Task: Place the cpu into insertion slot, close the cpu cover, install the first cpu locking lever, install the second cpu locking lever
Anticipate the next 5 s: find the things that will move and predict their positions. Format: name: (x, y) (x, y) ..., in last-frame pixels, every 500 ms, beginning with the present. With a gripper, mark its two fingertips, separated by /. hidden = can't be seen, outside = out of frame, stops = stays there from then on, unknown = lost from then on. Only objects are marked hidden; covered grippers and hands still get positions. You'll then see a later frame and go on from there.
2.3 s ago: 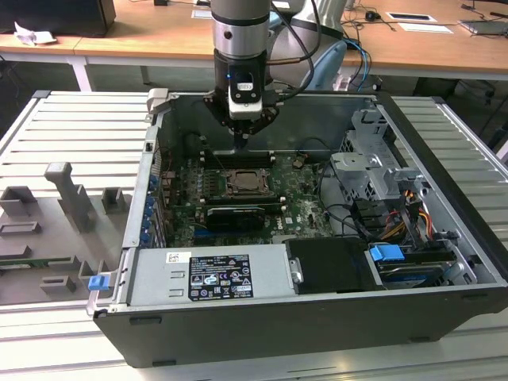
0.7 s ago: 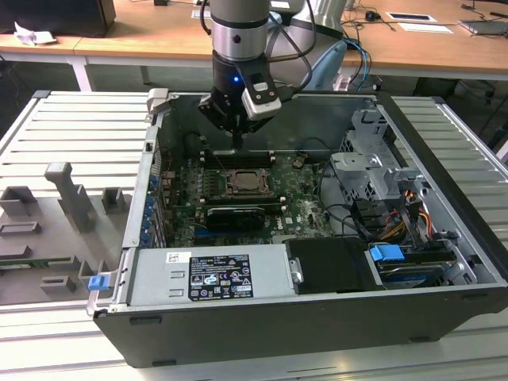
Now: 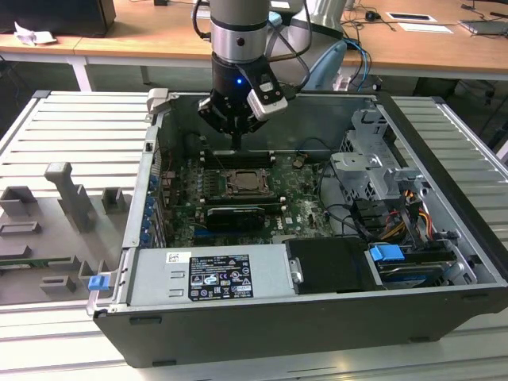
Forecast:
gripper: (236, 151)/(235, 151) (234, 151)/(234, 151) (232, 151)/(232, 151) (229, 151)/(228, 151) (225, 151)/(225, 151) (221, 152)/(221, 152) (211, 154)/(211, 154) (210, 155)/(210, 155) stops

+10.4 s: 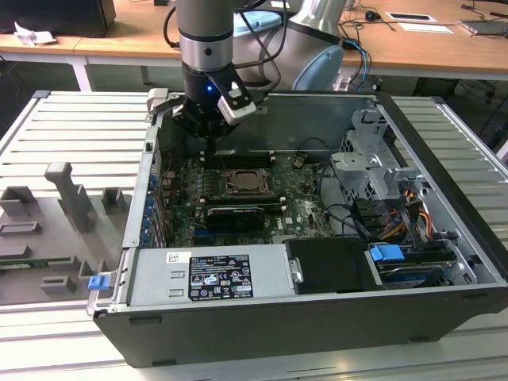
metal cpu locking lever: (224, 163) (228, 161) (234, 162) (242, 164) stops
gripper: (211, 154)/(211, 154) (219, 155)/(219, 155) (227, 155)/(227, 155) (232, 155)/(232, 155) (234, 155)/(234, 155) (234, 155)/(234, 155) (235, 154)/(235, 154) (239, 157)/(238, 157) (241, 160)/(241, 160) stops

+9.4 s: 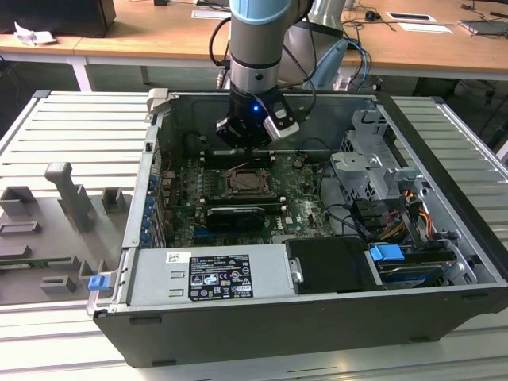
gripper: (247, 162)/(247, 162) (250, 163)/(249, 163) (252, 165)/(252, 165) (253, 167)/(252, 167) stops

